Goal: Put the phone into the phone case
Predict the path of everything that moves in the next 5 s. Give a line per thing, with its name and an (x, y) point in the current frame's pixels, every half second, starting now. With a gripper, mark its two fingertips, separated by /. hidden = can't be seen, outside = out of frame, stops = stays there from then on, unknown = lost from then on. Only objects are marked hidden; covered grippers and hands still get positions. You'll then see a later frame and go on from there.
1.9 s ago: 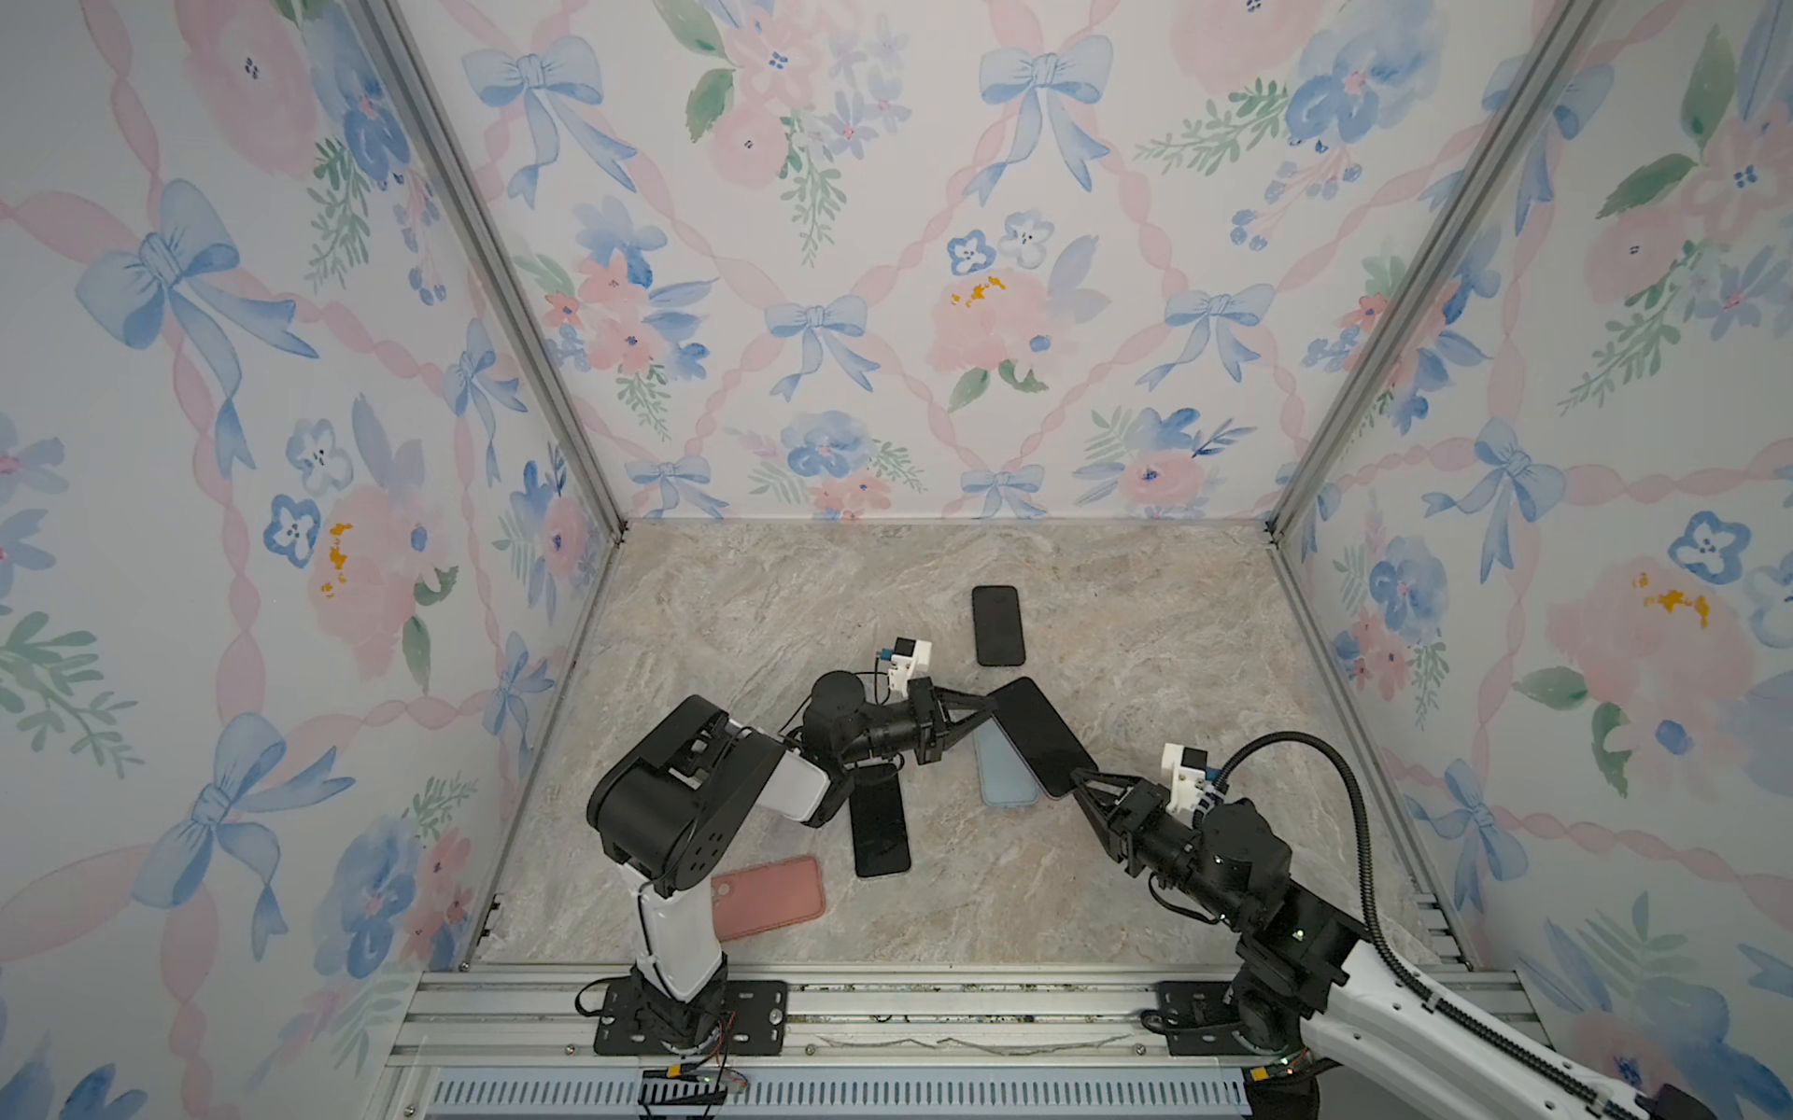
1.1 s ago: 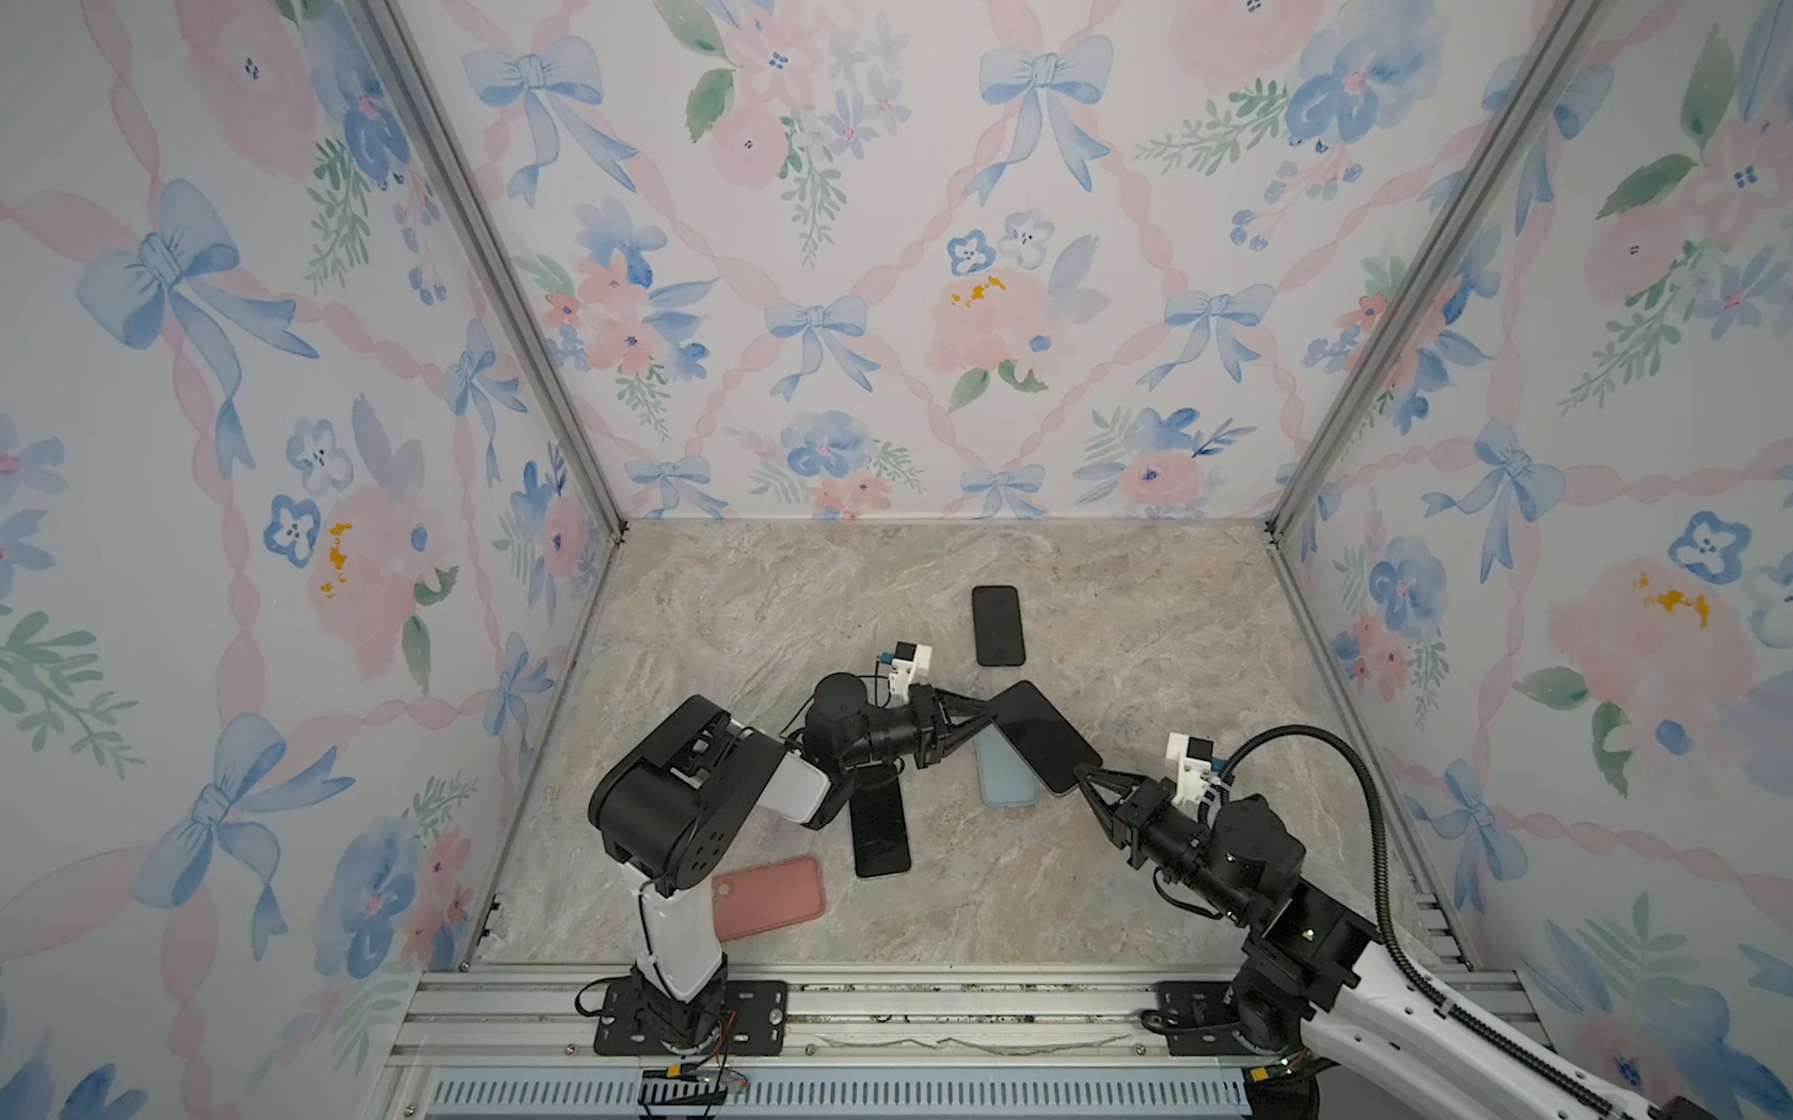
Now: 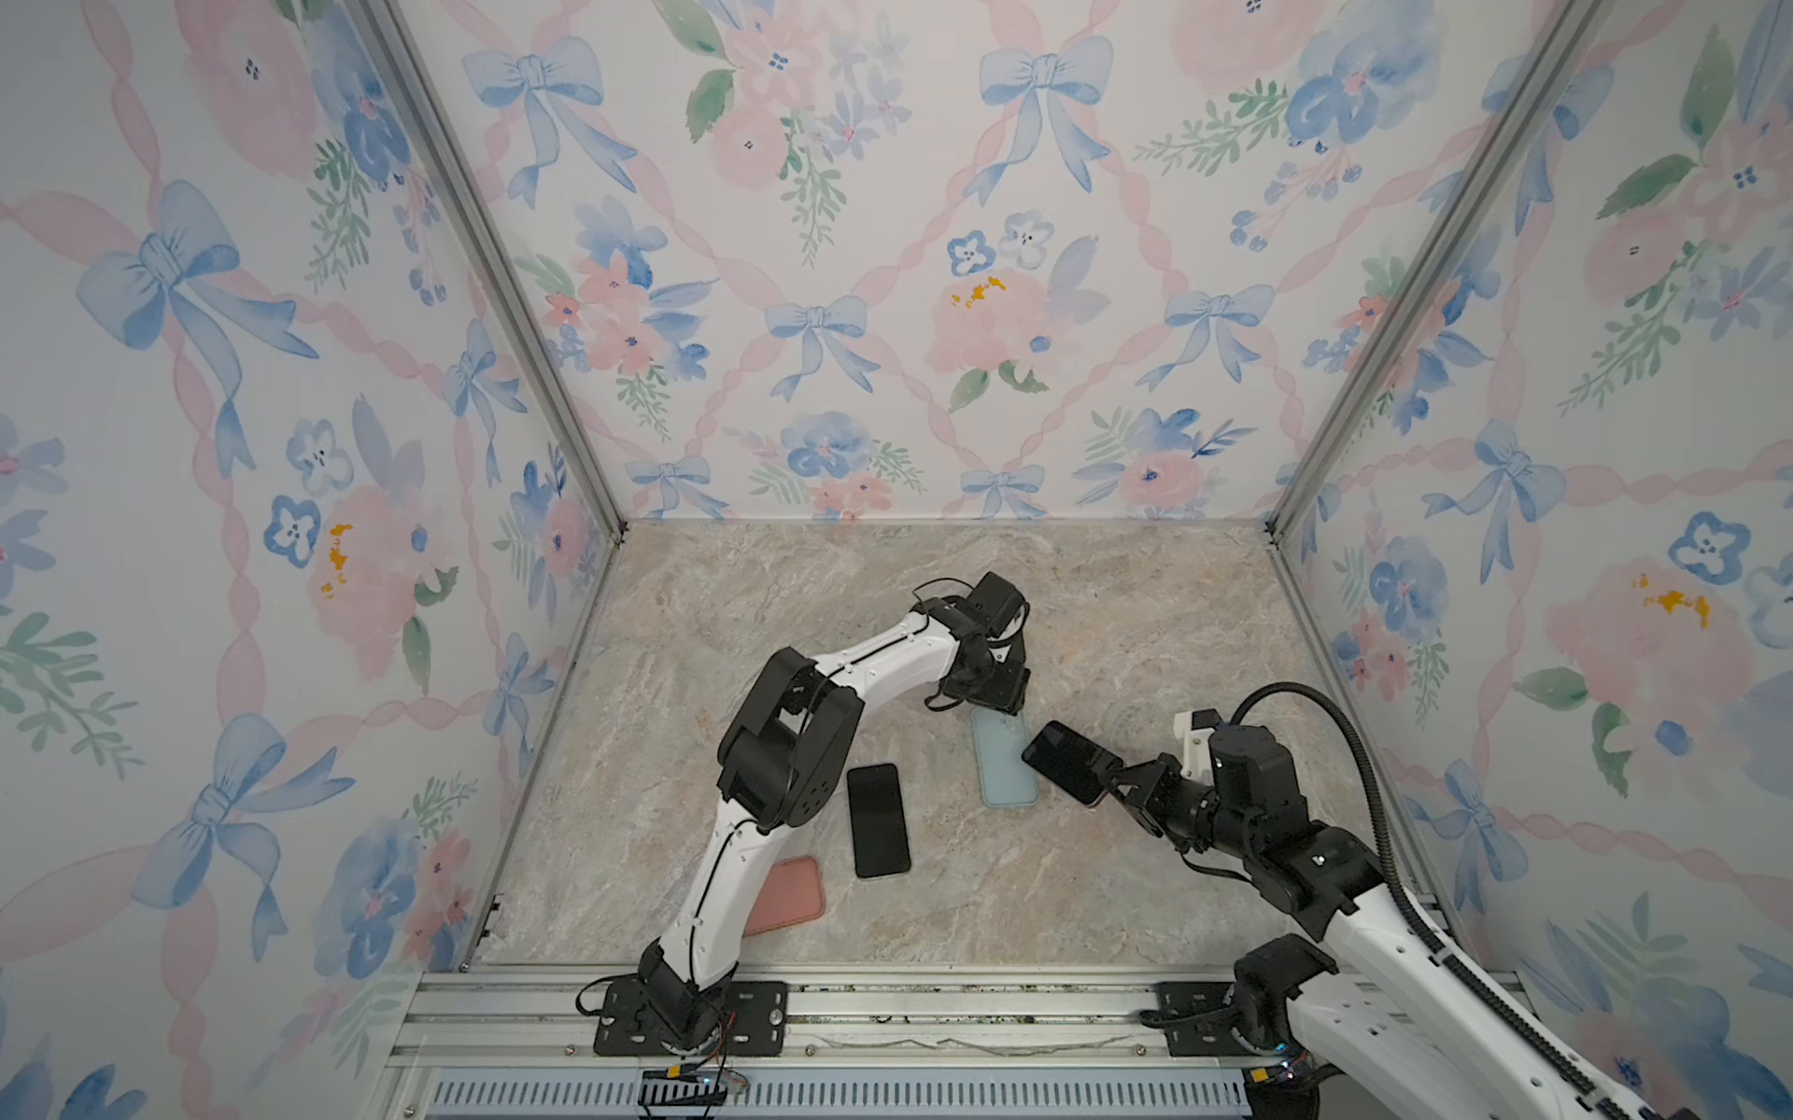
black phone: (1073, 762) (1078, 771) (1076, 773) (1060, 775) (1034, 773) (1014, 775) (997, 778) stops
light blue phone case: (1003, 753) (1003, 753) (992, 760) (976, 771) (981, 784) stops
robot's left gripper: (982, 693)/(1022, 704) (991, 681)/(1036, 703) (976, 692)/(1010, 710) (933, 708)/(971, 717) (936, 745)/(977, 742) (936, 759)/(976, 750) (936, 757)/(973, 747) (937, 762)/(973, 750) (939, 763)/(975, 752) stops
robot's right gripper: (1102, 776)/(1105, 779) (1109, 789)/(1112, 792) (1106, 787)/(1109, 790) (1088, 791)/(1091, 793) (1066, 784)/(1068, 786) (1043, 783)/(1046, 786) (1030, 786)/(1032, 789) (1031, 785)/(1033, 788) (1029, 791)/(1031, 794) stops

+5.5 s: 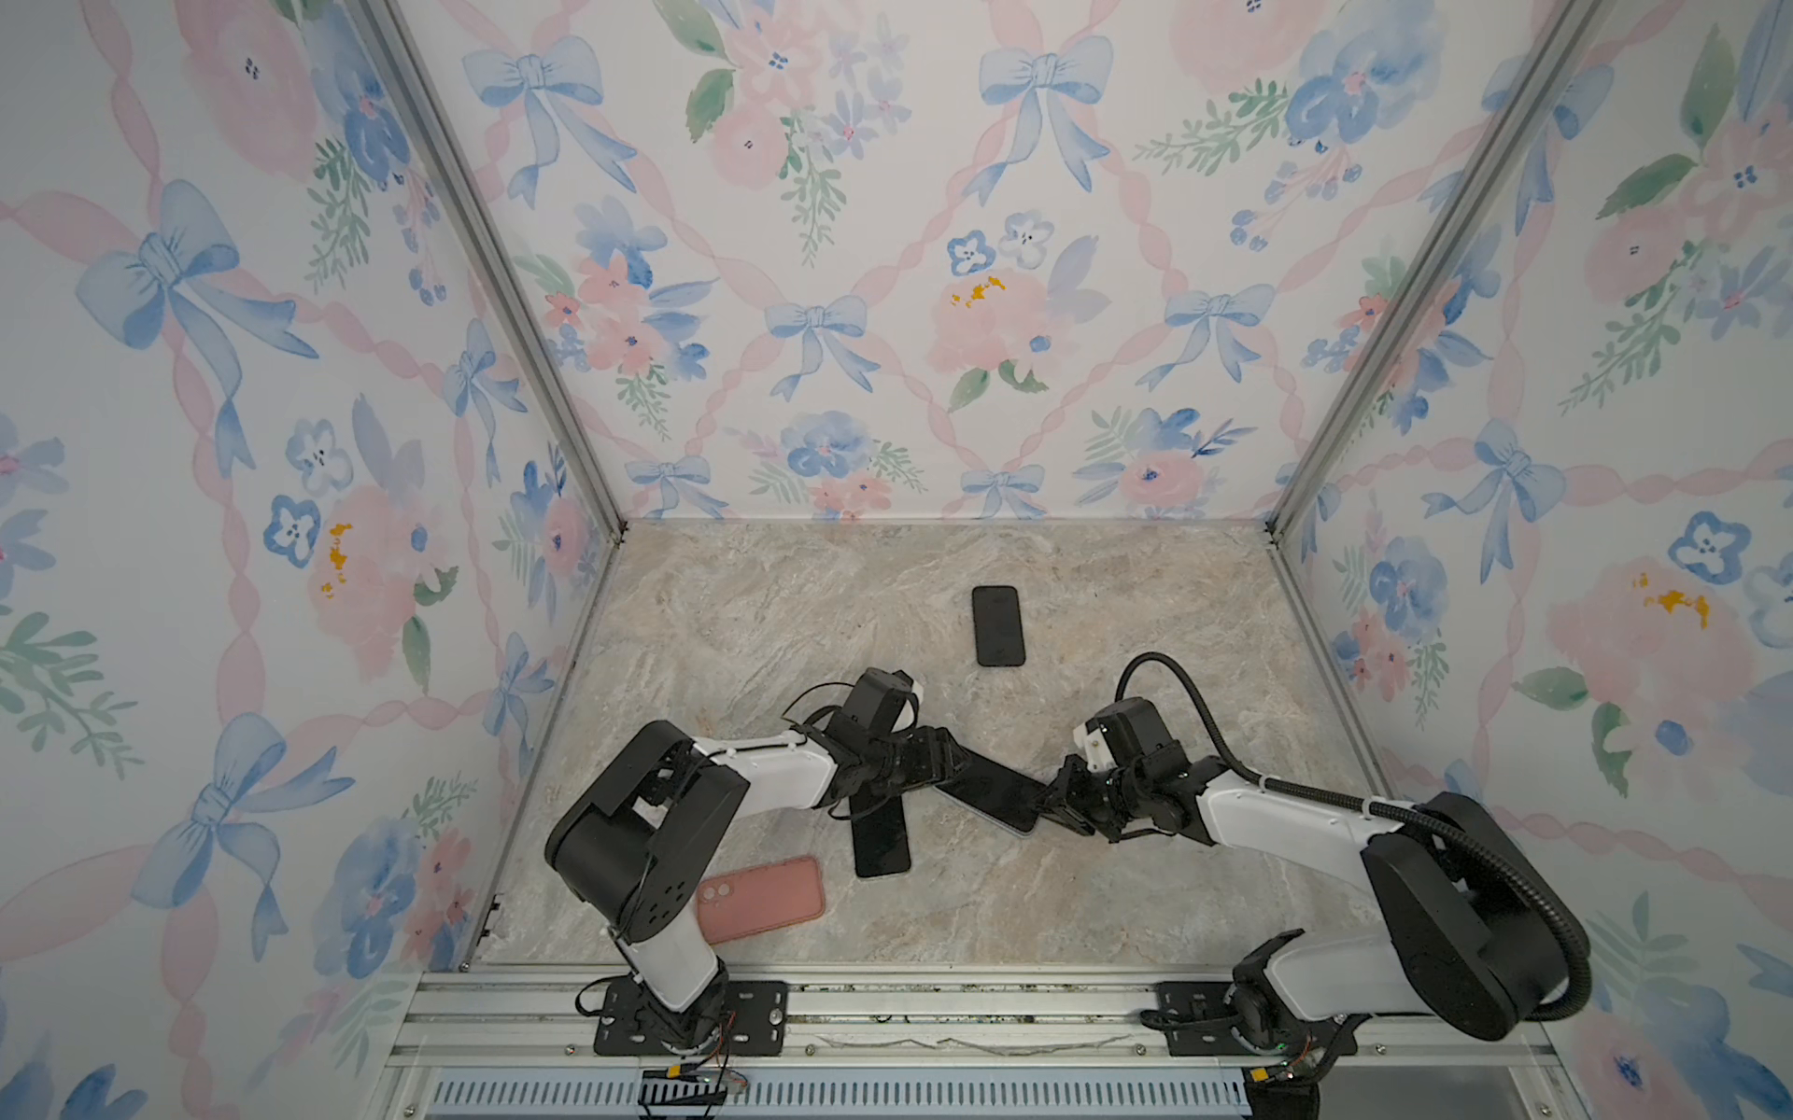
black phone: (992, 787) (1006, 804) (1017, 814) (1019, 814) (1018, 813) (1017, 812) (1019, 814) (1020, 815) (1027, 812) stops
light blue phone case: (989, 792) (1005, 805) (1017, 814) (1019, 814) (1018, 813) (1017, 812) (1019, 814) (1020, 815) (1027, 812) stops
robot's left gripper: (935, 776)/(972, 766) (941, 795)/(976, 785) (940, 798)/(973, 792) (948, 808)/(972, 807) (960, 808)/(981, 807) (962, 808)/(981, 807) (952, 804)/(982, 803) (950, 846)/(988, 846) (978, 835)/(1014, 833) (1000, 818)/(1023, 815) (998, 801)/(1018, 799)
robot's right gripper: (1031, 808)/(1035, 812) (1033, 814)/(1054, 828) (1057, 818)/(1090, 832) (1063, 836)/(1078, 840) (1065, 838)/(1073, 841) (1066, 841)/(1072, 843) (1061, 824)/(1076, 827) (1040, 786)/(1081, 787) (1026, 804)/(1069, 803) (1032, 834)/(1074, 835) (1038, 831)/(1076, 837)

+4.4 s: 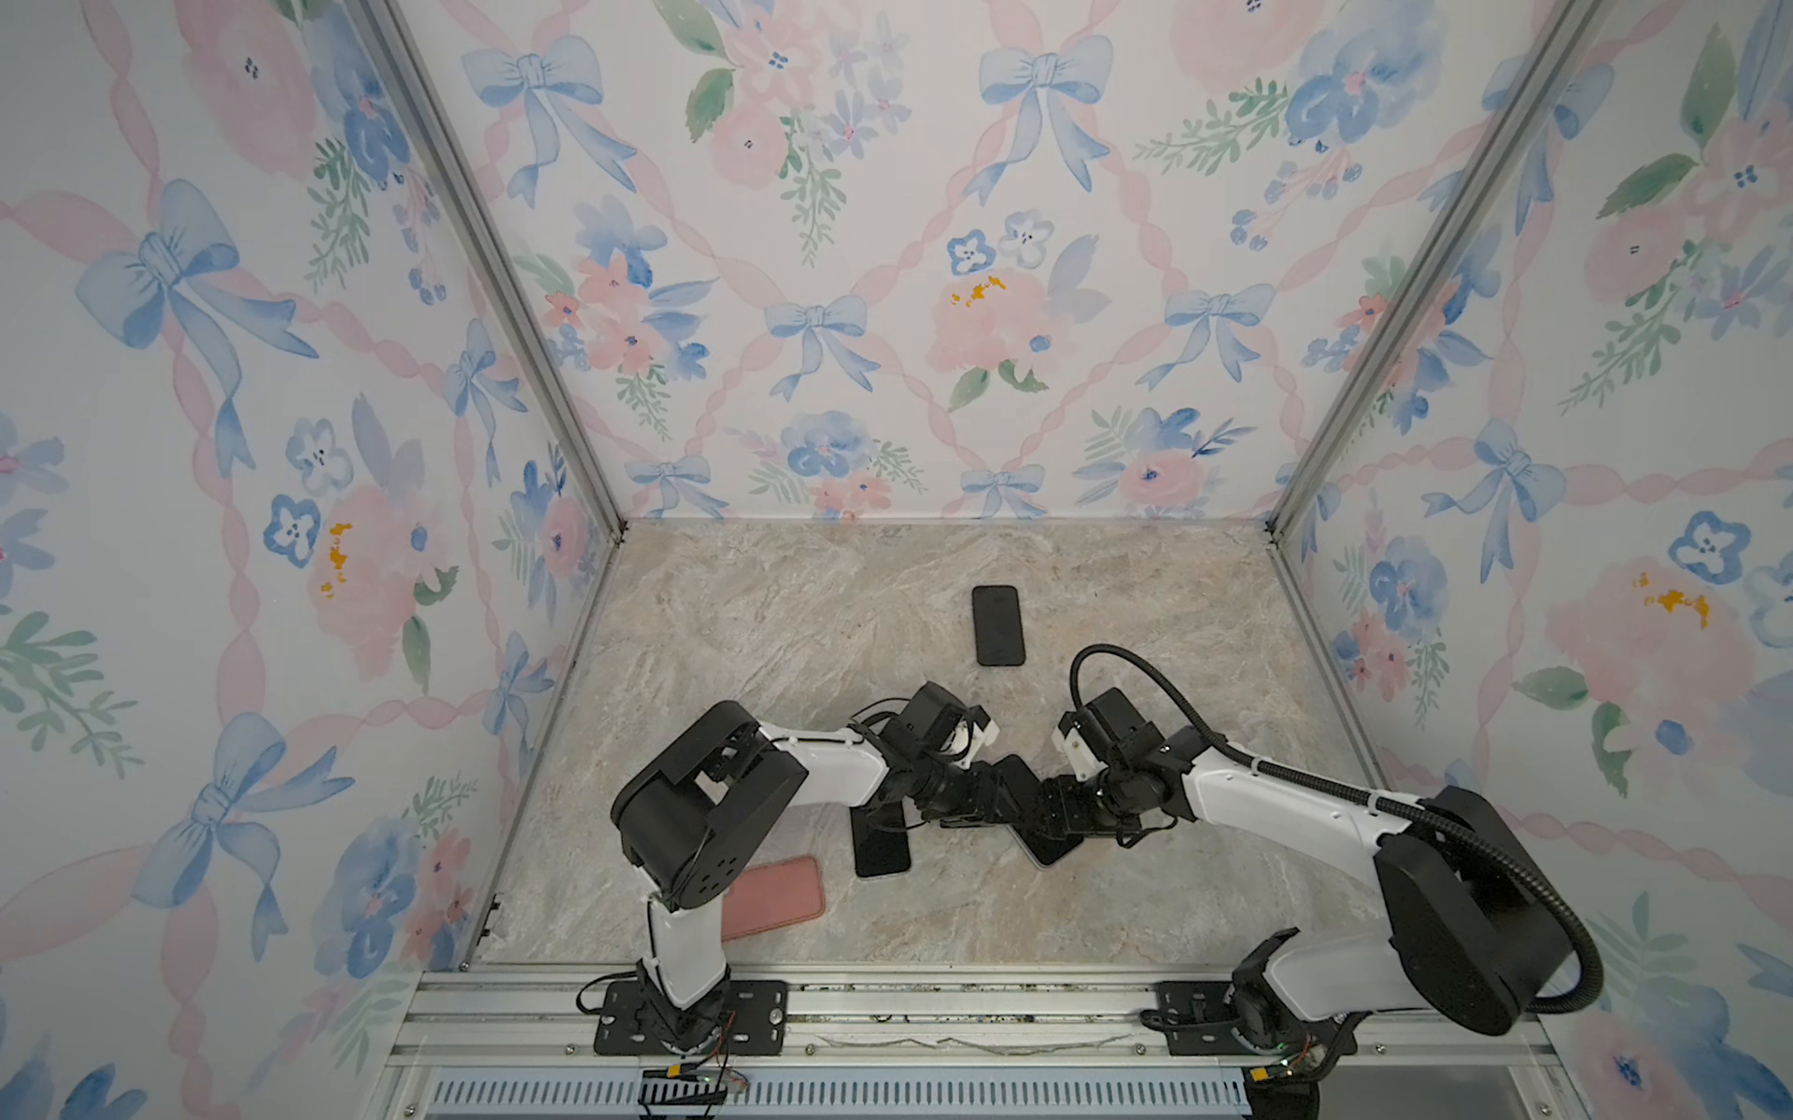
robot's left gripper: (997, 822)/(1022, 819) (1005, 801)/(1023, 798) (988, 840)/(1015, 836) (996, 848)/(1020, 843) stops
robot's right gripper: (1031, 826)/(1074, 826) (1030, 836)/(1068, 840) (1065, 835)/(1099, 851) (1054, 844)/(1086, 858) (1046, 844)/(1074, 857) (1046, 855)/(1072, 866) (1046, 857)/(1070, 867) (1052, 853)/(1077, 861) (1066, 843)/(1089, 848) (1059, 845)/(1078, 850) (1061, 852)/(1075, 855)

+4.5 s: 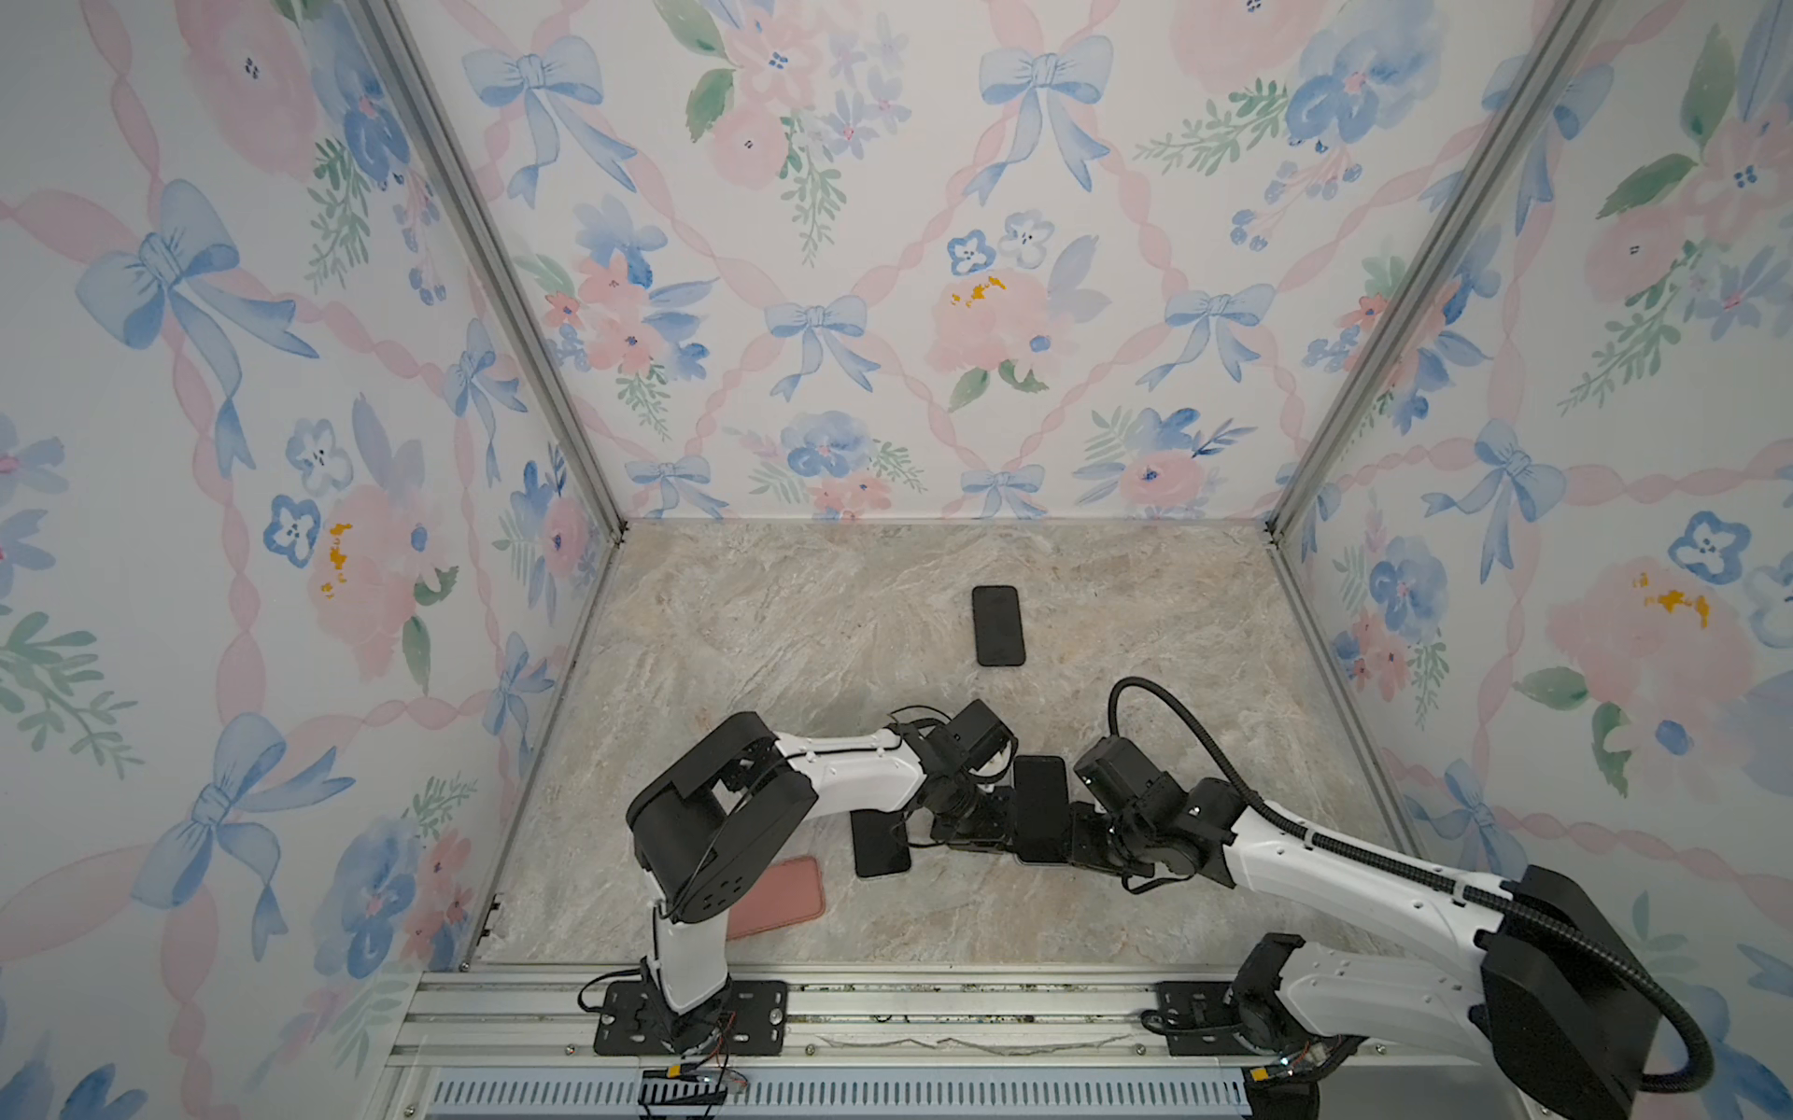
robot's left gripper: (1004, 850)/(1018, 850) (1006, 849)/(1025, 849) (1010, 850)/(1031, 846) (1010, 850)/(1028, 845) (1010, 850)/(1026, 846) (1003, 854)/(1021, 850) (1004, 852)/(1022, 850) (1008, 853)/(1024, 851) (1008, 853)/(1024, 851) (984, 808)/(1007, 804) (1001, 782)/(1024, 779)
robot's right gripper: (1059, 845)/(1078, 849) (1061, 852)/(1075, 855) (1059, 855)/(1067, 857) (1060, 857)/(1065, 858) (1061, 857)/(1065, 858) (1061, 849)/(1076, 852) (1057, 852)/(1079, 856) (1055, 851)/(1068, 854) (1057, 852)/(1067, 855) (1062, 803)/(1075, 806) (1052, 775)/(1066, 779)

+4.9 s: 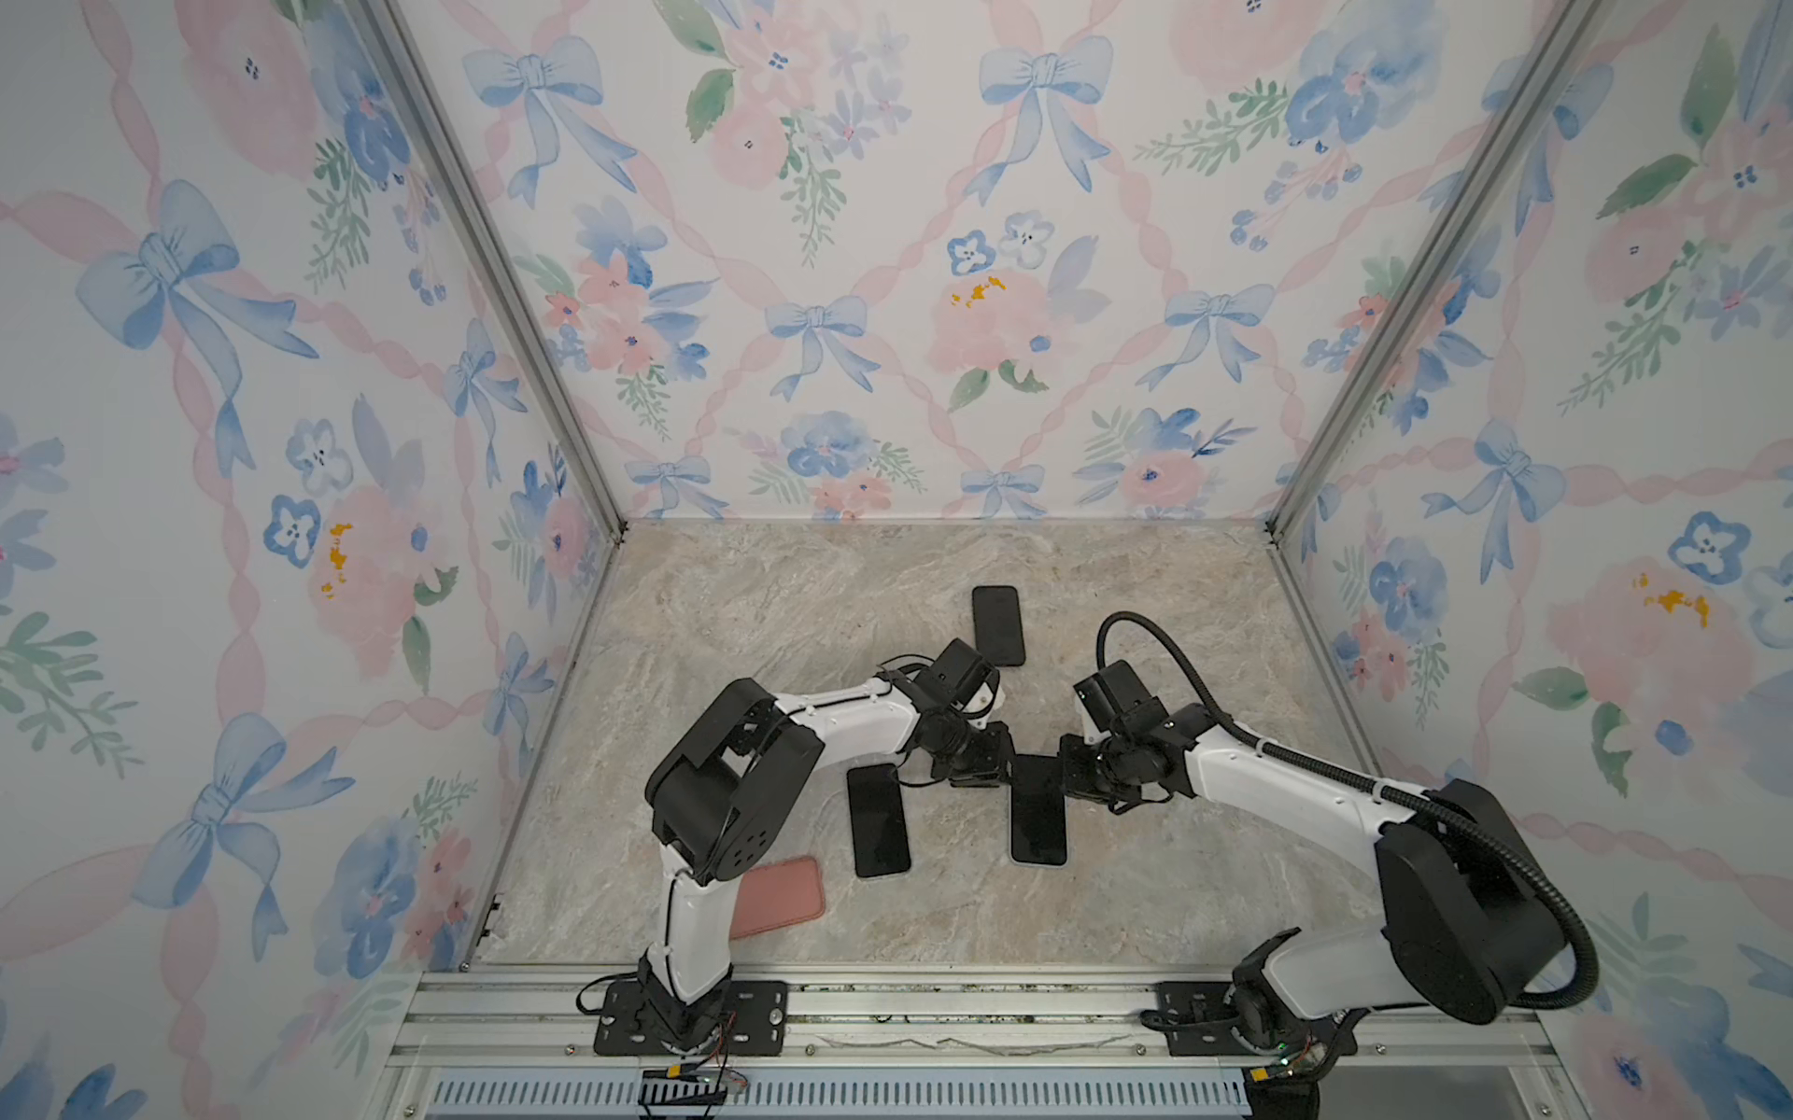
black phone: (1037, 806) (1037, 806) (1037, 806) (1037, 806) (1037, 806) (1037, 806) (1037, 806) (1037, 806) (1037, 806) (1039, 804) (1053, 773)
light blue phone case: (1037, 809) (1037, 809) (1037, 809) (1037, 809) (1037, 809) (1037, 809) (1037, 809) (1037, 809) (1037, 809) (1039, 807) (1053, 776)
robot's left gripper: (1000, 783)/(1023, 780) (1003, 785)/(1025, 782) (1005, 787)/(1025, 784) (1006, 788)/(1019, 787) (973, 797)/(1003, 796) (939, 806)/(973, 805) (926, 808)/(969, 809) (924, 812)/(969, 812) (924, 814)/(969, 813) (925, 812)/(970, 812) (941, 779)/(985, 778)
robot's right gripper: (1055, 781)/(1068, 783) (1049, 769)/(1070, 775) (1044, 770)/(1060, 775) (1047, 772)/(1057, 775) (1028, 789)/(1068, 795) (999, 807)/(1056, 804) (1001, 812)/(1064, 808) (1008, 817)/(1072, 815) (1007, 818)/(1062, 818) (1009, 817)/(1062, 817) (1026, 781)/(1078, 782)

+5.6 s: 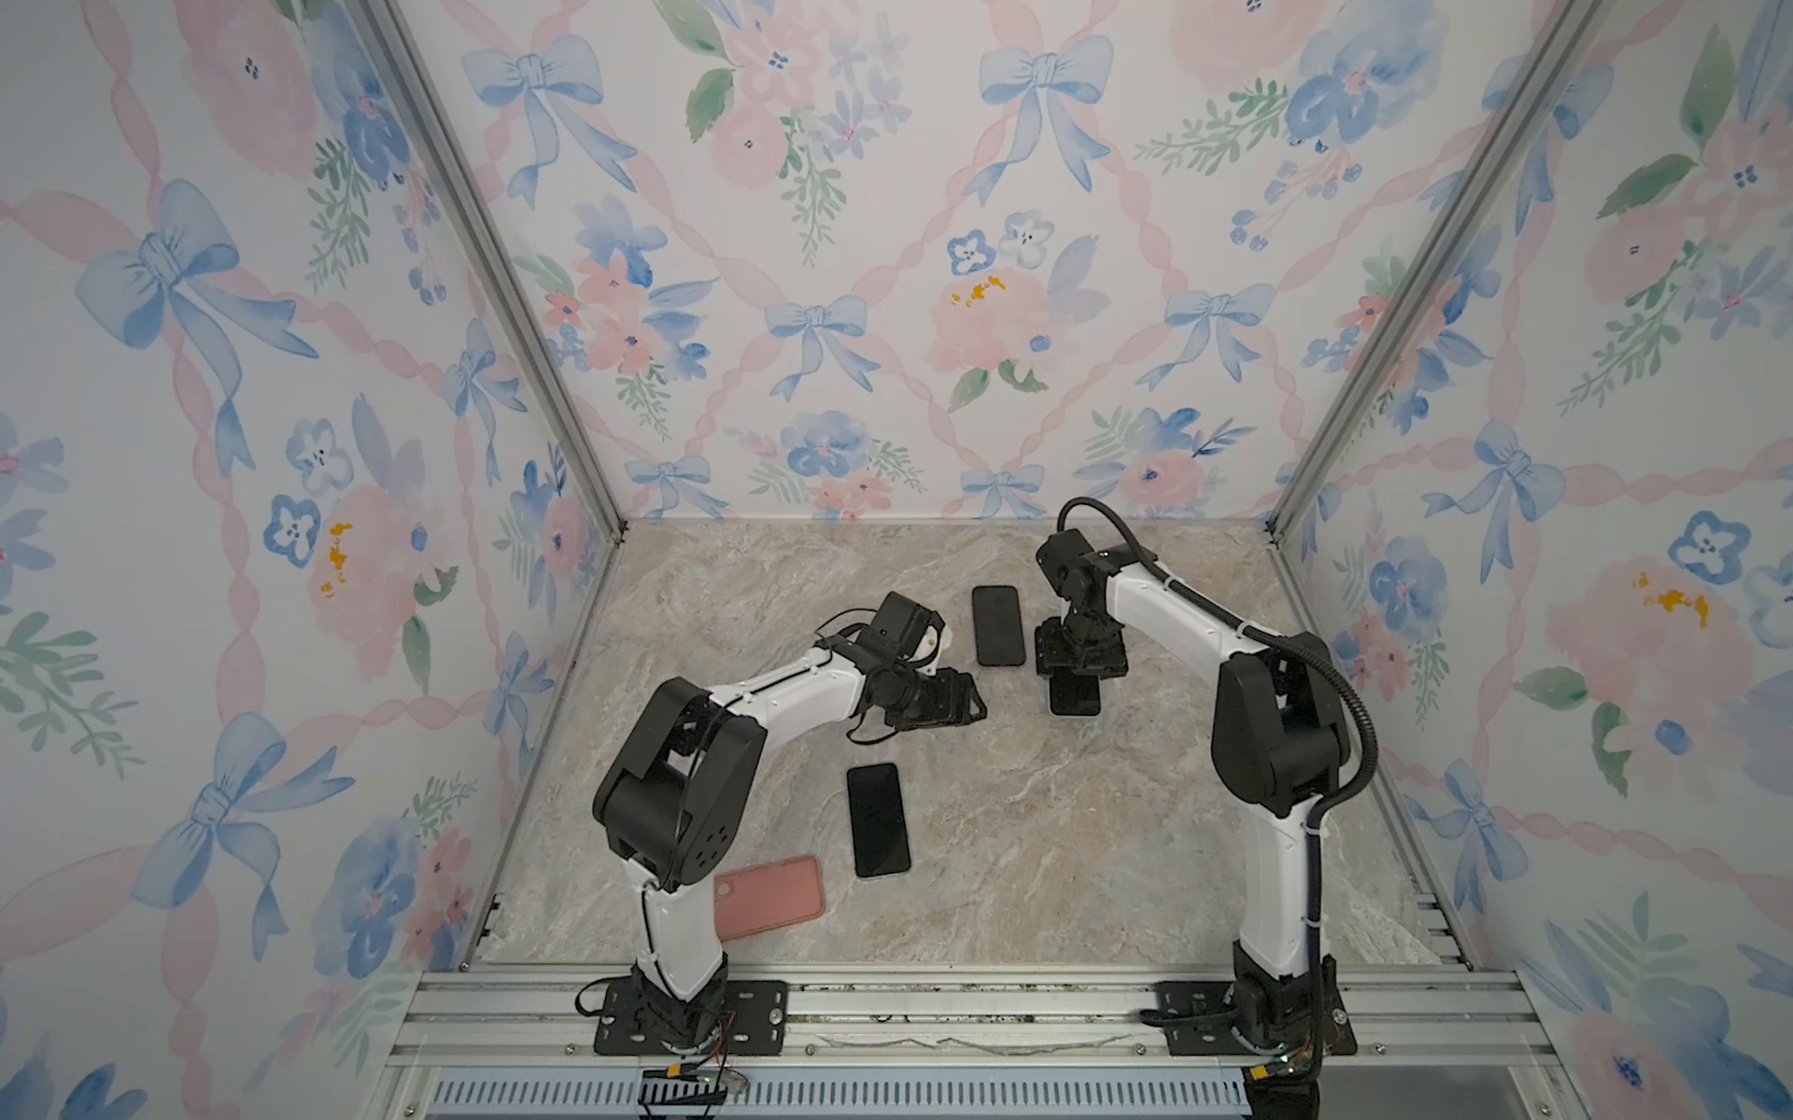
black phone: (1070, 672) (1067, 645) (1065, 624) (1065, 621) (1065, 617) (1065, 616) (1065, 616) hidden hidden hidden (1065, 616)
light blue phone case: (1070, 675) (1067, 648) (1065, 626) (1065, 623) (1065, 620) (1065, 619) (1065, 619) hidden hidden hidden (1065, 619)
robot's left gripper: (944, 718)/(985, 714) (948, 712)/(988, 705) (949, 714)/(988, 707) (949, 714)/(988, 707) (948, 716)/(987, 709) (948, 716)/(987, 709) (946, 719)/(986, 712) (932, 722)/(973, 717) (885, 768)/(927, 760) (813, 769)/(853, 750) (784, 772)/(822, 748)
robot's right gripper: (1048, 674)/(1097, 674) (1046, 633)/(1091, 634) (1045, 625)/(1089, 626) (1043, 628)/(1086, 630) (1043, 622)/(1086, 624) (1041, 622)/(1087, 624) (1037, 619)/(1090, 620) (1038, 628)/(1095, 624) (955, 743)/(1016, 736) (899, 788)/(962, 780) (863, 812)/(927, 804)

